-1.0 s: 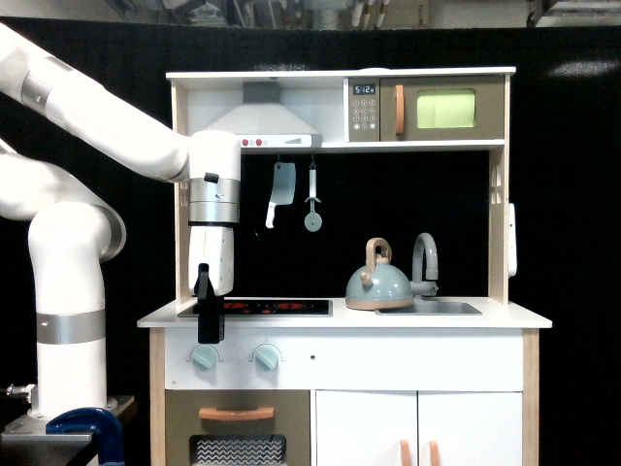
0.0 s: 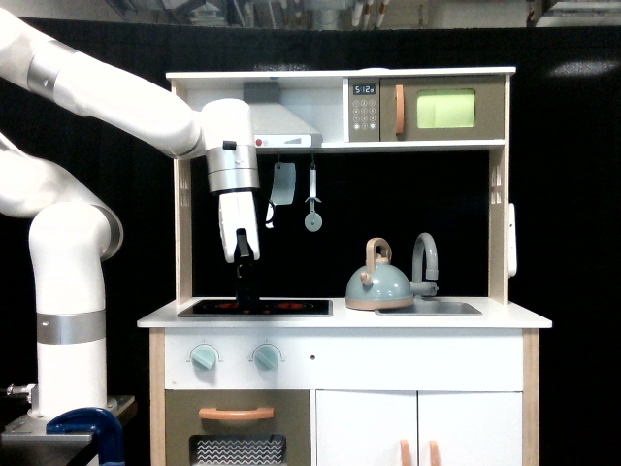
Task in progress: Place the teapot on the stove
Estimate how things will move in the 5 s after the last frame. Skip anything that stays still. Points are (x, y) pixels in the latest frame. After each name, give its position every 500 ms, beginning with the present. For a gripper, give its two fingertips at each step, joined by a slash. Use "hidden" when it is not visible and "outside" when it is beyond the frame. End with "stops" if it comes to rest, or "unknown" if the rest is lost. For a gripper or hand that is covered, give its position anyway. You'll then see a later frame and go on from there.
gripper: (252, 297)/(256, 300) (280, 264)/(312, 278) (322, 247)/(367, 256) (331, 243)/(379, 251) (330, 239)/(377, 247) (331, 239)/(376, 247) (337, 241)/(381, 249) (344, 242)/(387, 250) (348, 244)/(391, 252) (367, 251)/(375, 253) (370, 254)/(370, 254)

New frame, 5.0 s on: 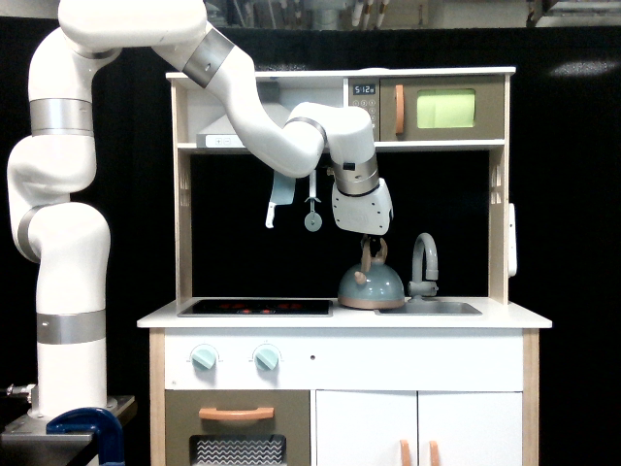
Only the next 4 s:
blue toy teapot: (372, 280) (367, 275) (349, 268) (305, 258) (259, 262) (244, 271) (229, 280) stops
gripper: (370, 254)/(370, 254) (367, 246)/(367, 246) (347, 238)/(347, 238) (303, 231)/(303, 231) (260, 235)/(260, 235) (236, 244)/(236, 244) (228, 253)/(228, 253) (209, 249)/(240, 255) (204, 236)/(242, 242)

